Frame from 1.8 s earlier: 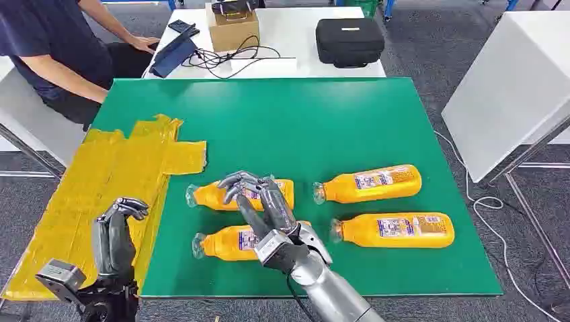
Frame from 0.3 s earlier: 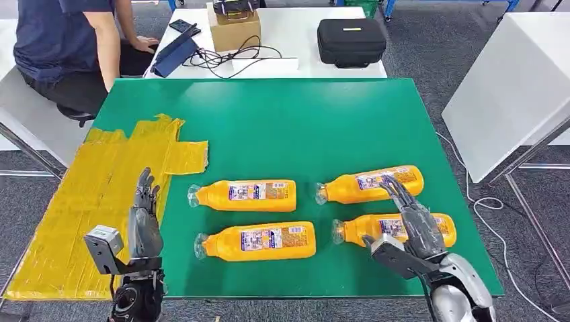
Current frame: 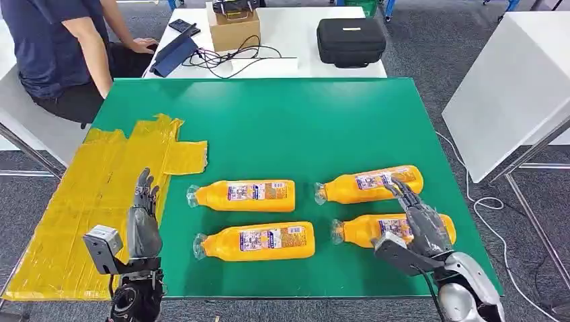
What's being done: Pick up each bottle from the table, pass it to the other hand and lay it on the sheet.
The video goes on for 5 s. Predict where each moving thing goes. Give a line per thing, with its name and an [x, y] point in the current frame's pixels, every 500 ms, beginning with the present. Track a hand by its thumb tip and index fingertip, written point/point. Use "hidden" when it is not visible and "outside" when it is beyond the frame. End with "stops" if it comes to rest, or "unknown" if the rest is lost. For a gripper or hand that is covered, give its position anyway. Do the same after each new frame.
orange juice bottle: [395, 230] [395, 230] [384, 210] [370, 193] [353, 184] [369, 153] [309, 119] [253, 125] [216, 147] [191, 167] [182, 176]
orange juice bottle: [370, 184] [370, 184] [367, 179] [360, 160] [362, 161] [362, 175] stops
left robot hand: [157, 187]/[147, 168] [166, 173]/[157, 154] [170, 164]/[160, 145] [170, 163]/[159, 145] [166, 166]/[154, 148] [159, 173]/[147, 156] [201, 165]/[187, 138] [233, 160]/[213, 132] [233, 159]/[209, 127] [214, 167]/[188, 132] [204, 175]/[182, 147]
right robot hand: [374, 240]/[385, 183] [396, 234]/[416, 199] [398, 221]/[411, 190] [387, 204]/[399, 181] [376, 195]/[382, 173] [388, 183]/[400, 147] [333, 157]/[342, 117] [276, 160]/[286, 129] [242, 178]/[250, 151] [223, 199]/[231, 168] [216, 208]/[223, 176]

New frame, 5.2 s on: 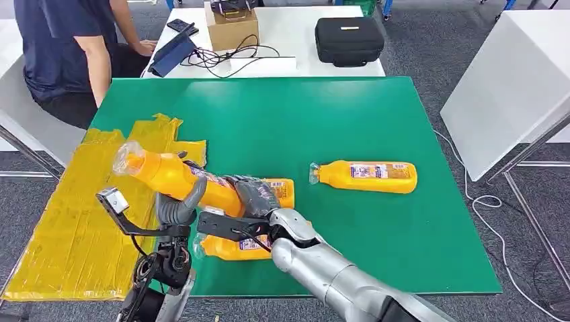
orange juice bottle: [181, 178] [164, 159] [109, 136] [123, 151] [130, 165] [138, 179] [151, 180] [161, 171] [157, 167] stops
orange juice bottle: [256, 241] [256, 241] [256, 241] [256, 241] [256, 241] [256, 241] [256, 241] [256, 241] [257, 236] [264, 220] [264, 221]
left robot hand: [203, 178]/[184, 153] [191, 162]/[167, 132] [137, 151]/[127, 107] [144, 160]/[144, 124] [153, 171]/[154, 137] [162, 181]/[164, 150] [158, 177]/[158, 144] [142, 160]/[131, 127] [131, 149]/[109, 122] [125, 141]/[93, 121] [123, 142]/[90, 123]
right robot hand: [216, 210]/[223, 177] [215, 212]/[218, 167] [237, 196]/[232, 150] [237, 196]/[229, 154] [238, 199]/[231, 160] [239, 203]/[232, 166] [237, 217]/[237, 180] [231, 237]/[237, 201] [230, 246]/[235, 208] [239, 248]/[247, 204] [242, 249]/[252, 205]

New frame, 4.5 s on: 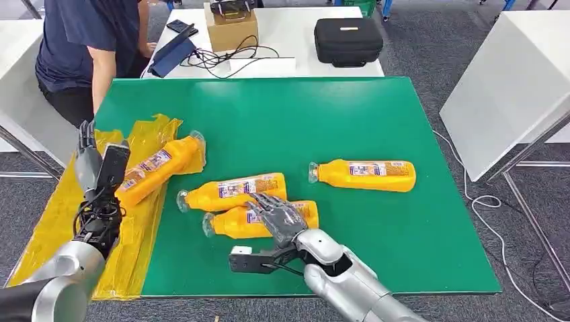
orange juice bottle: [157, 168] [157, 168] [157, 168] [157, 168] [157, 168] [157, 168] [157, 168] [148, 165] [136, 161] [124, 156] [112, 145]
orange juice bottle: [264, 220] [264, 221] [264, 223] [264, 224] [270, 228] [275, 224] [284, 203] [265, 173] [240, 142] [213, 120] [188, 137]
left robot hand: [125, 141]/[93, 121] [123, 142]/[90, 123] [121, 144]/[88, 125] [118, 146]/[85, 127] [115, 152]/[83, 135] [115, 152]/[87, 136] [116, 148]/[98, 131] [143, 146]/[127, 123] [178, 144]/[161, 114] [205, 142]/[188, 105] [201, 142]/[186, 103]
right robot hand: [239, 248]/[247, 204] [242, 249]/[252, 205] [245, 251]/[257, 207] [248, 252]/[262, 209] [279, 250]/[273, 211] [289, 246]/[281, 209] [298, 236]/[298, 193] [283, 208]/[283, 166] [262, 175]/[262, 136] [239, 153]/[238, 115] [214, 173]/[214, 135]
human hand on the left: outside outside outside outside outside outside outside outside outside [133, 133]/[138, 147] [121, 123]/[126, 137]

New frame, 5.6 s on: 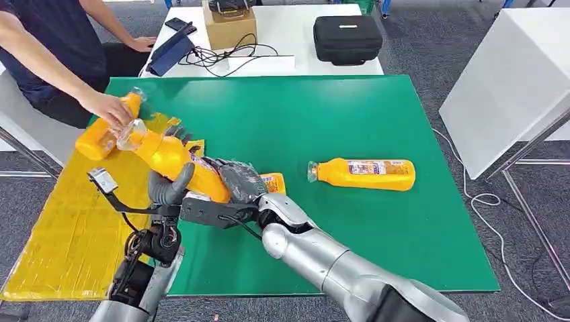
orange juice bottle: [110, 125] [112, 111] [126, 88] [141, 65] [143, 60] stops
orange juice bottle: [175, 162] [178, 162] [146, 155] [113, 148] [110, 169] [133, 189] [147, 192] [152, 186] [154, 179] [155, 182] [150, 184]
orange juice bottle: [234, 193] [234, 193] [234, 193] [234, 193] [234, 193] [236, 198] [240, 200] [243, 201] [244, 201] [248, 199] [262, 197]
left robot hand: [191, 164]/[182, 130] [195, 160]/[174, 133] [171, 158]/[155, 123] [147, 156]/[137, 112] [144, 172]/[139, 132] [164, 192]/[167, 162] [174, 191]/[179, 162] [173, 186]/[179, 158] [171, 182]/[177, 155] [132, 144]/[97, 119] [131, 126]/[95, 99]
right robot hand: [198, 197]/[201, 158] [196, 205]/[202, 157] [196, 213]/[198, 169] [196, 222]/[194, 181] [193, 224]/[185, 179] [194, 222]/[183, 175] [194, 221]/[183, 174] [210, 216]/[205, 174] [230, 210]/[233, 173] [254, 211]/[259, 180] [272, 210]/[275, 181]
human hand on the left: [123, 105]/[132, 119] [118, 86]/[127, 96] [124, 73]/[138, 79] [129, 60]/[149, 63] [105, 70]/[113, 75] outside outside outside outside [104, 77]/[110, 83] [100, 173]/[95, 191]

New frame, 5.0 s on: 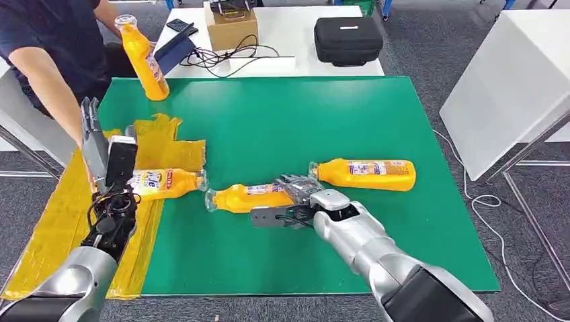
orange juice bottle: [150, 184] [122, 131] [101, 85] [108, 72] [115, 58] stops
orange juice bottle: [262, 197] [261, 190] [259, 178] [247, 149] [235, 119] [222, 128] [215, 150] [213, 152] [211, 153] [212, 157] [176, 150]
left robot hand: [131, 126]/[95, 99] [125, 129]/[99, 104] [127, 132]/[108, 108] [160, 139]/[136, 112] [193, 147]/[165, 117] [215, 143]/[188, 113] [218, 149]/[196, 119] [217, 150]/[203, 119] [217, 146]/[206, 119] [219, 144]/[208, 118] [188, 135]/[170, 115]
right robot hand: [272, 210]/[275, 181] [275, 204]/[278, 178] [276, 195]/[279, 170] [269, 174]/[272, 143] [261, 153]/[265, 117] [242, 169]/[252, 138] [235, 185]/[243, 155] [231, 188]/[241, 157] [225, 188]/[238, 157] [218, 191]/[233, 157] [231, 166]/[247, 130]
human hand on the left: [100, 173]/[95, 191] [103, 137]/[108, 155] [107, 106]/[119, 124] [114, 95]/[126, 110] [122, 84]/[133, 96] [101, 98]/[98, 109] outside outside outside outside outside

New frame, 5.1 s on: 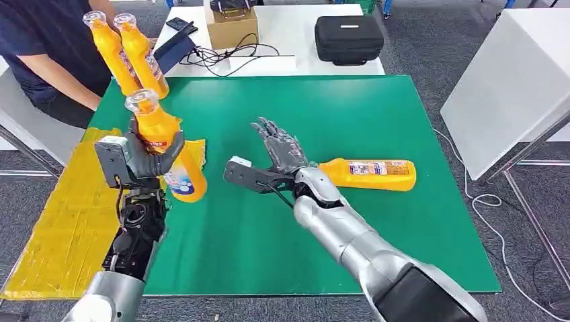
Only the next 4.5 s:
orange juice bottle: [167, 148] [144, 148] [149, 168] [153, 187] [156, 200] [156, 200] [157, 193] stops
left robot hand: [181, 133]/[160, 114] [180, 154]/[183, 115] [183, 171]/[187, 136] [187, 187]/[192, 158] [189, 198]/[196, 171] [189, 198]/[197, 173] [191, 192]/[199, 165] [191, 188]/[198, 161] [162, 153]/[161, 126] [149, 135]/[147, 103]
right robot hand: [235, 160]/[251, 124] [260, 149]/[272, 114] [264, 146]/[273, 110] [268, 144]/[274, 107] [270, 142]/[275, 105] [270, 142]/[275, 105] [270, 147]/[275, 109] [270, 149]/[274, 112] [291, 156]/[300, 121] [322, 182]/[335, 151]

